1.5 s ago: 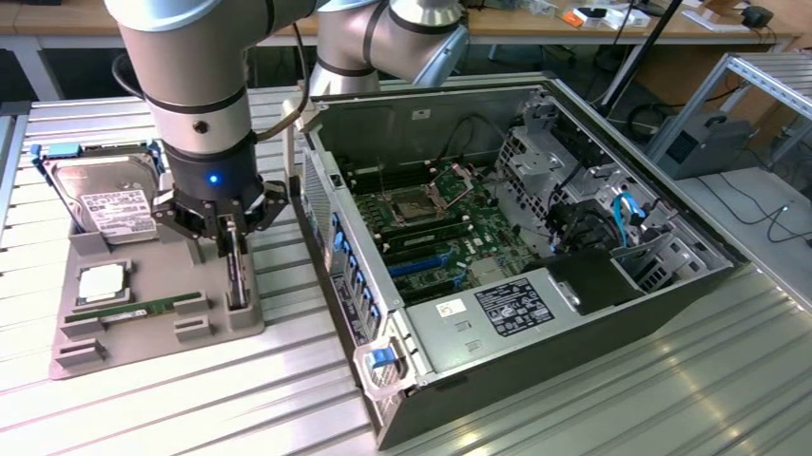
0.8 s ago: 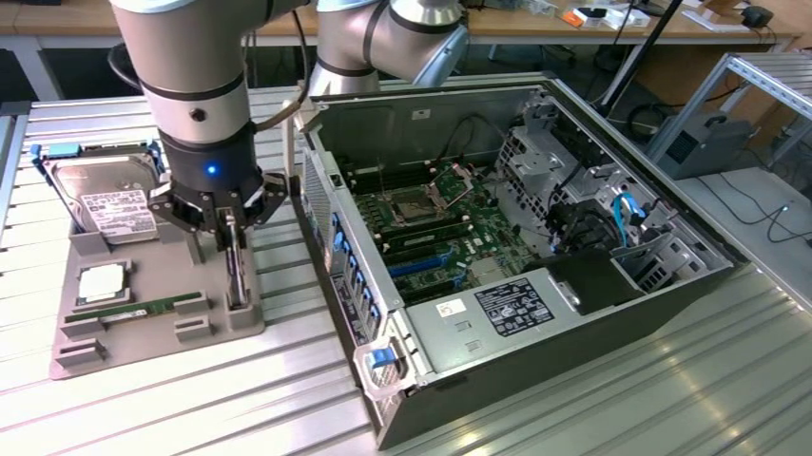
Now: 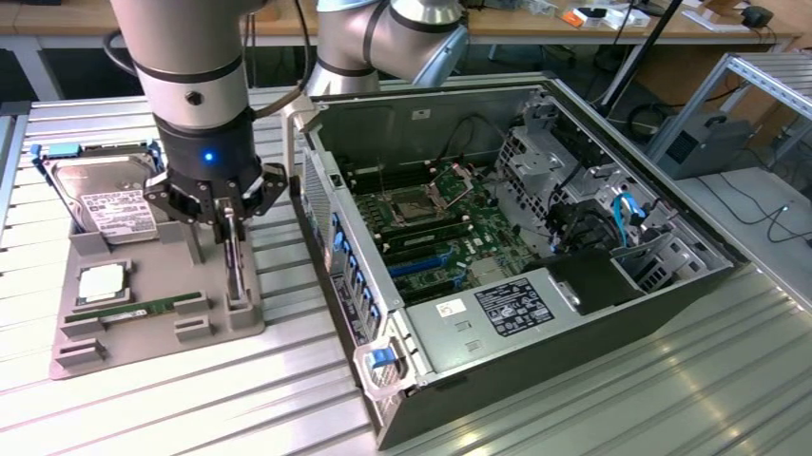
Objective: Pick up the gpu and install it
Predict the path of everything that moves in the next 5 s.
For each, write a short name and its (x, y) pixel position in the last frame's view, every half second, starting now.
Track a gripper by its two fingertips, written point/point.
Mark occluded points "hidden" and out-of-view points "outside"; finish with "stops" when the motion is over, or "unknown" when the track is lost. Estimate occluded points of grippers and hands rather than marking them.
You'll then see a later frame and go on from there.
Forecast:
graphics card: (232, 244) (231, 241) (231, 238) (230, 234) (229, 230) (228, 226) (226, 221) (225, 216) (224, 210) (223, 203) (222, 197)
black two-finger gripper: (218, 243)/(241, 239) (217, 239)/(241, 236) (216, 236)/(240, 232) (215, 232)/(240, 228) (214, 228)/(239, 224) (213, 223)/(238, 219) (211, 219)/(238, 215) (210, 213)/(237, 209) (209, 207)/(235, 204) (207, 201)/(234, 197) (206, 195)/(233, 191)

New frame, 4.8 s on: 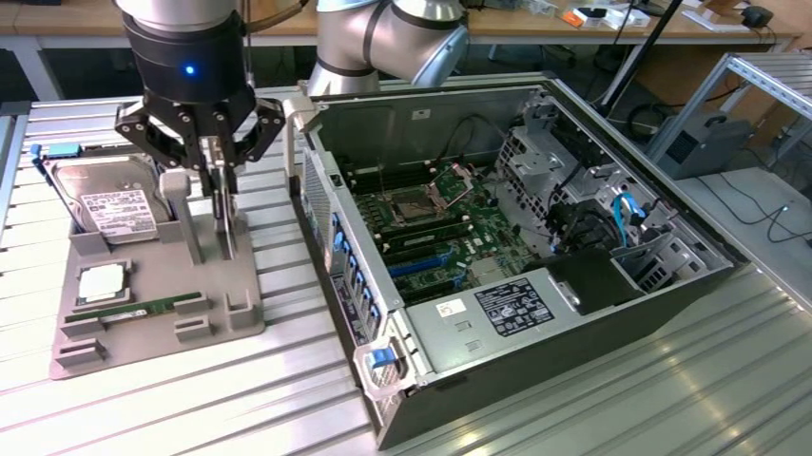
graphics card: (222, 199) (221, 194) (220, 189) (219, 184) (219, 179) (218, 174) (217, 169) (216, 166) (215, 162) (215, 159) (213, 153)
black two-finger gripper: (207, 196)/(233, 193) (206, 192)/(233, 188) (205, 187)/(232, 183) (203, 181)/(231, 177) (201, 175)/(230, 171) (200, 169)/(229, 165) (198, 163)/(227, 160) (197, 159)/(226, 155) (196, 154)/(226, 150) (194, 149)/(225, 145) (193, 142)/(224, 138)

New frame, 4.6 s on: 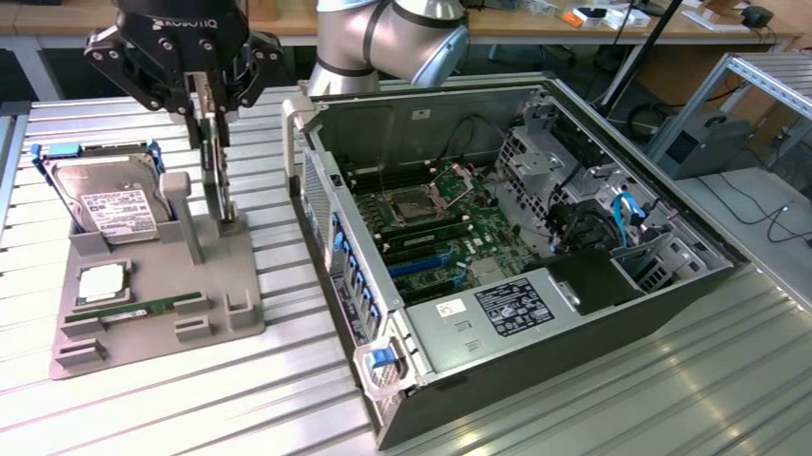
graphics card: (214, 158) (213, 151) (211, 144) (210, 137) (209, 132) (208, 128) (207, 124) (206, 121) (206, 118) stops
black two-finger gripper: (194, 148)/(225, 144) (192, 140)/(223, 137) (190, 132)/(222, 129) (188, 124)/(221, 122) (187, 119)/(220, 117) (186, 114)/(219, 112) (184, 110)/(219, 107) (184, 106)/(217, 103) (183, 102)/(217, 100) (182, 98)/(216, 96) (181, 94)/(215, 92)

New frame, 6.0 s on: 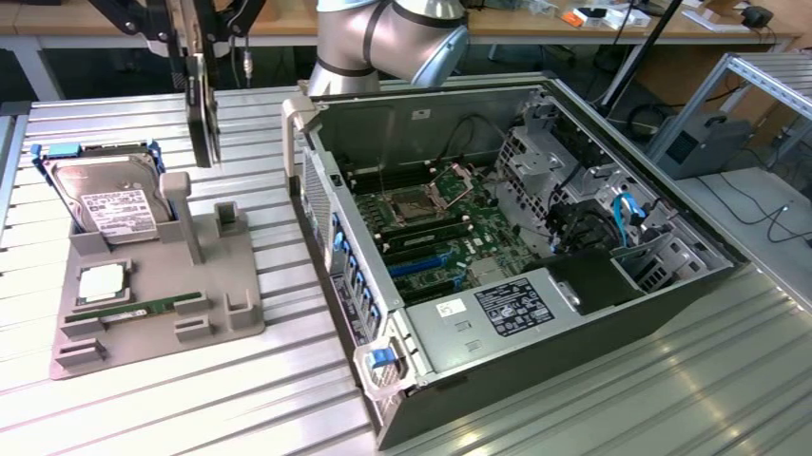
graphics card: (202, 105) (201, 103) (202, 101) (214, 104) (235, 110) (275, 129) (312, 127) (345, 125) (370, 122) (391, 120) (408, 118)
black two-finger gripper: (179, 87)/(213, 85) (178, 84)/(212, 82) (179, 83)/(213, 80) (192, 87)/(226, 84) (214, 93)/(247, 91) (256, 111)/(288, 109) (296, 111)/(326, 108) (330, 109)/(359, 107) (357, 107)/(384, 104) (378, 106)/(405, 102) (395, 105)/(421, 101)

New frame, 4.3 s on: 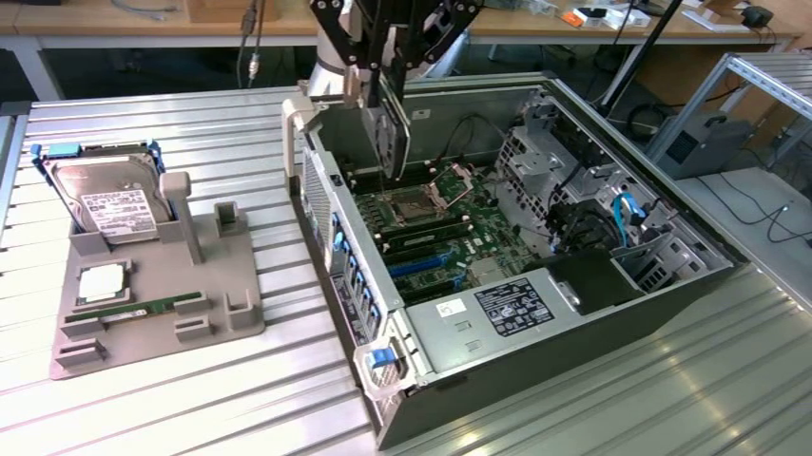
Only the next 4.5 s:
graphics card: (384, 120) (401, 119) (415, 117) (426, 116) (437, 115) (448, 114) (461, 116) (473, 118) (485, 121) (489, 128)
black two-finger gripper: (372, 106)/(398, 103) (388, 106)/(414, 102) (403, 105)/(428, 101) (414, 104)/(439, 100) (425, 103)/(450, 100) (436, 103)/(461, 99) (450, 105)/(473, 100) (463, 108)/(486, 103) (475, 112)/(497, 106) (480, 119)/(503, 111)

